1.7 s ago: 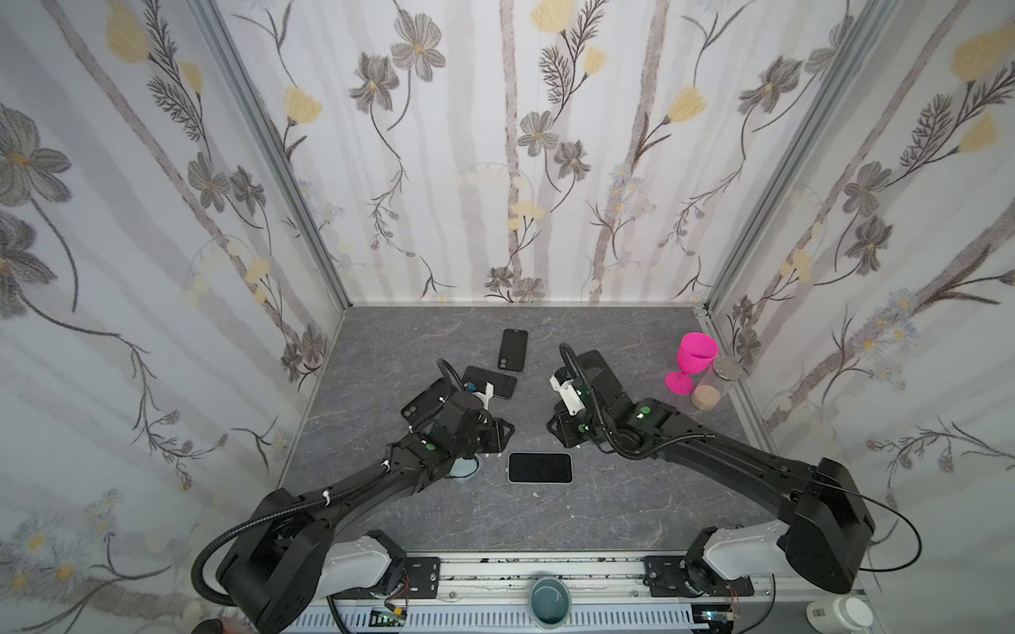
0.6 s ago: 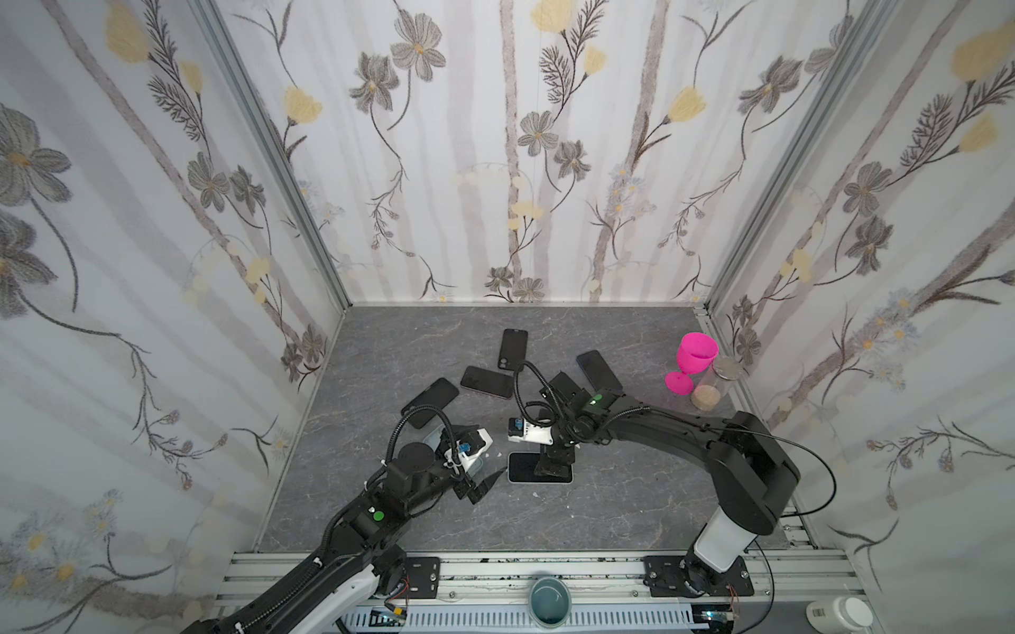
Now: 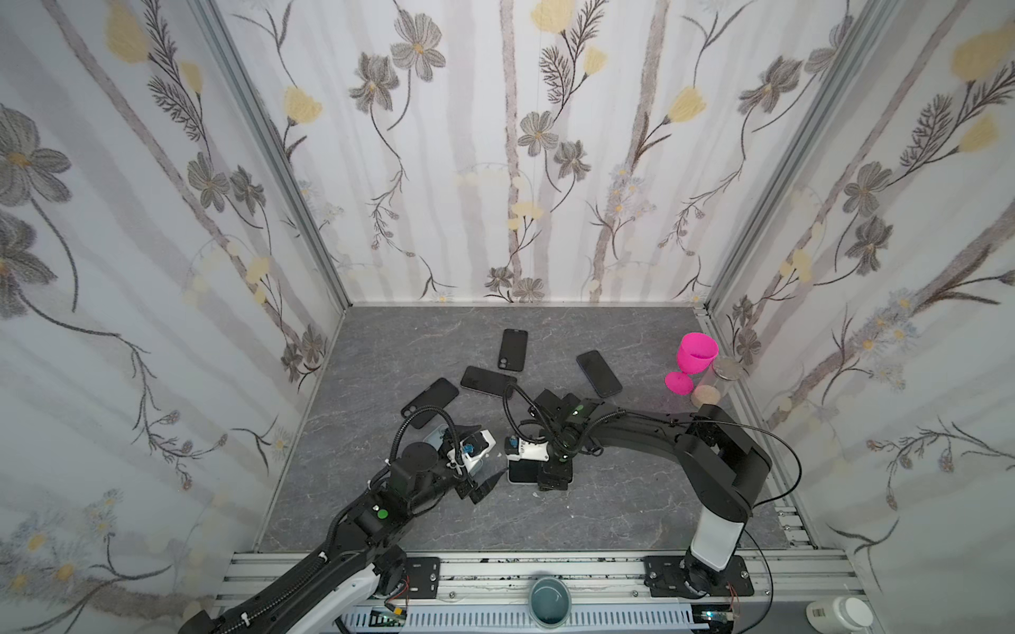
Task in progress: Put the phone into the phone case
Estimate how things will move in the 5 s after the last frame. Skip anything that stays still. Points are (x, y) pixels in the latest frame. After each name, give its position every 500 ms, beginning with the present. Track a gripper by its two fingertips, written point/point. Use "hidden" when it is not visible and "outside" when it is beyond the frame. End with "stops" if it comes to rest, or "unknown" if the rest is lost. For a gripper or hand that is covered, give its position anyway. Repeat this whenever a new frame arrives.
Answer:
phone in white case: (541, 469) (542, 456) (542, 443) (578, 402) (623, 353) stops
robot's left gripper: (481, 430)/(506, 468) (478, 426)/(505, 463) (475, 421)/(503, 458) (478, 414)/(507, 449) (480, 413)/(509, 447) (480, 413)/(509, 447) (478, 413)/(508, 446) (478, 413)/(508, 445) (476, 403)/(507, 429) (461, 395)/(496, 408) (457, 422)/(489, 425)
robot's right gripper: (541, 489)/(542, 455) (542, 485)/(542, 458) (539, 466)/(547, 441) (564, 406)/(582, 390) (612, 357)/(635, 351) (619, 344)/(641, 339) (619, 352)/(641, 348) (617, 347)/(644, 342) (607, 326)/(635, 320) (583, 319)/(609, 309) (575, 373)/(600, 360)

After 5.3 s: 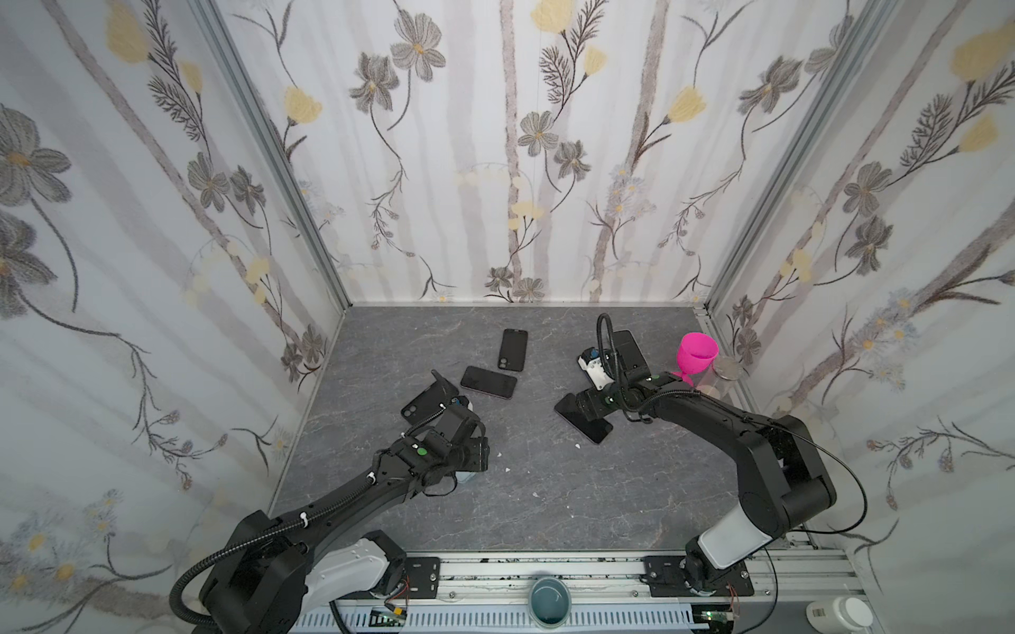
light blue phone case: (454, 456) hidden hidden hidden hidden hidden hidden hidden (484, 460) (496, 456) (496, 452)
robot's left gripper: (462, 451)/(488, 451) (468, 461)/(489, 461) (468, 462)/(489, 463) (469, 460)/(490, 461) (469, 460)/(490, 460) (469, 458)/(490, 458) (467, 469)/(489, 468) (483, 470)/(504, 467) (515, 456)/(534, 450) (525, 444)/(542, 434) (524, 439)/(540, 427)
robot's right gripper: (577, 405)/(600, 393) (571, 425)/(598, 411) stops

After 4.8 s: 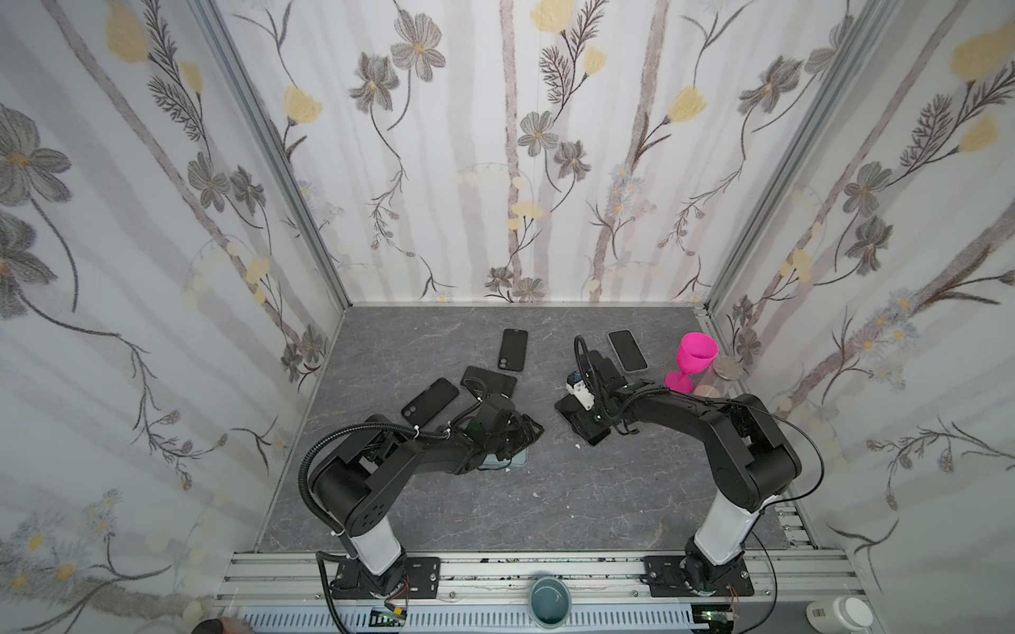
black phone: (582, 420) (587, 422) (589, 419) (586, 411) (578, 404) (565, 398) (554, 396) (544, 393) (537, 389) (520, 363) (511, 342)
robot's left gripper: (526, 440)/(541, 429) (527, 432)/(544, 419) (525, 423)/(543, 411) (521, 403)/(539, 397) (522, 396)/(541, 394) (518, 385)/(533, 383) (519, 390)/(529, 388) (523, 391)/(524, 391) (516, 387)/(517, 387) (497, 366)/(498, 366) (478, 343)/(479, 343)
robot's right gripper: (577, 430)/(596, 417) (581, 431)/(600, 418) (583, 430)/(602, 417) (582, 425)/(601, 411) (573, 416)/(591, 399) (559, 414)/(574, 392) (543, 412)/(557, 386) (539, 414)/(551, 388) (535, 409)/(553, 376) (531, 368)/(561, 333) (576, 313)/(601, 304)

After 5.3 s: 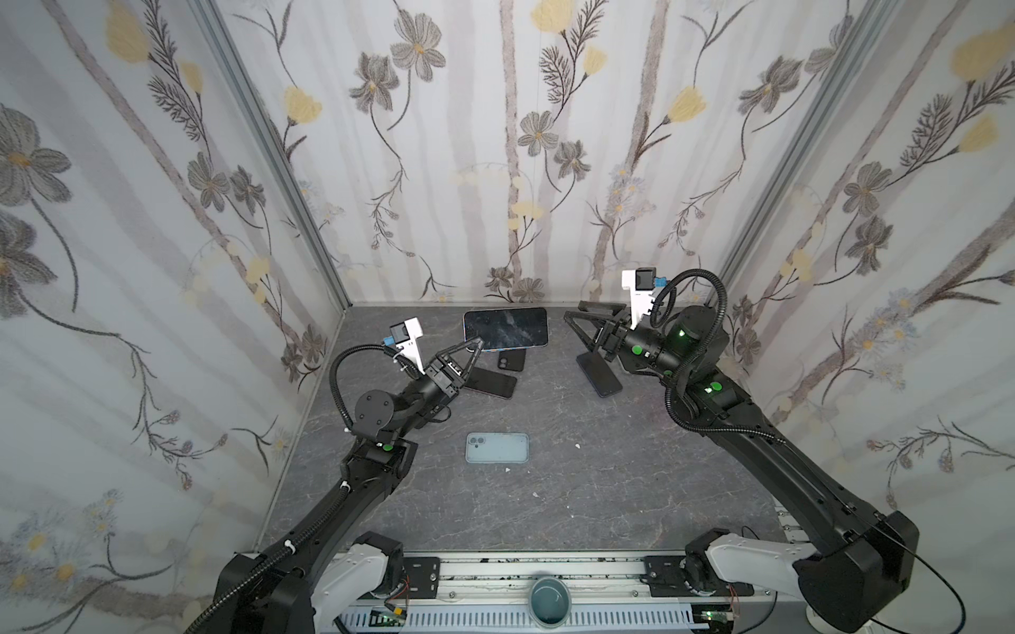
black phone: (506, 328) (508, 331) (507, 331) (506, 331) (510, 335) (532, 339) (554, 342) (539, 377) (517, 417) (519, 434) (522, 437)
robot's left gripper: (479, 338)/(479, 338) (479, 339)/(479, 339) (478, 340)/(478, 341) (476, 340)/(476, 340) (466, 336)/(470, 338) (435, 360)/(450, 348) (436, 399)/(458, 387) (447, 420)/(465, 410) (457, 434)/(473, 425) (463, 445)/(479, 436) (472, 451)/(487, 442)
robot's right gripper: (566, 315)/(579, 306) (550, 324)/(554, 317) (542, 327)/(543, 324) (539, 328)/(539, 327) (547, 323)/(547, 322) (571, 313)/(572, 312) (580, 335)/(581, 335) (561, 379)/(561, 380) (538, 410)/(539, 410) (536, 426)/(537, 426) (537, 427)/(538, 428)

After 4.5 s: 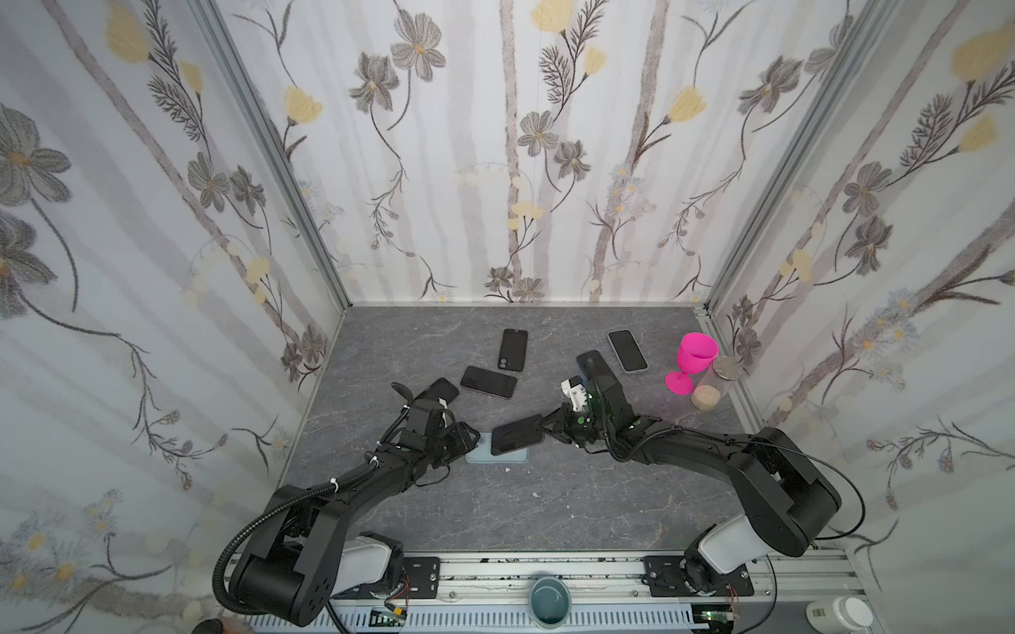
black phone: (519, 434) (522, 437) (525, 439) (528, 441) (526, 441) (523, 442) (522, 445) (522, 447) (525, 451) stops
light blue phone case: (496, 449) (503, 449) (510, 449) (515, 449) (518, 449) (522, 451) (522, 451) (522, 451) (525, 453) stops
robot's left gripper: (463, 445)/(479, 436) (472, 451)/(487, 442) (478, 447)/(493, 439) (486, 446)/(501, 438) stops
robot's right gripper: (536, 426)/(537, 426) (537, 427)/(538, 428) (544, 427)/(545, 428) (546, 431)/(547, 432) (544, 432)/(545, 432) (541, 434)/(542, 435) (543, 439)/(544, 440) (546, 448)/(546, 449) (545, 447)/(547, 448) (546, 448)/(557, 454) (553, 448)/(567, 454)

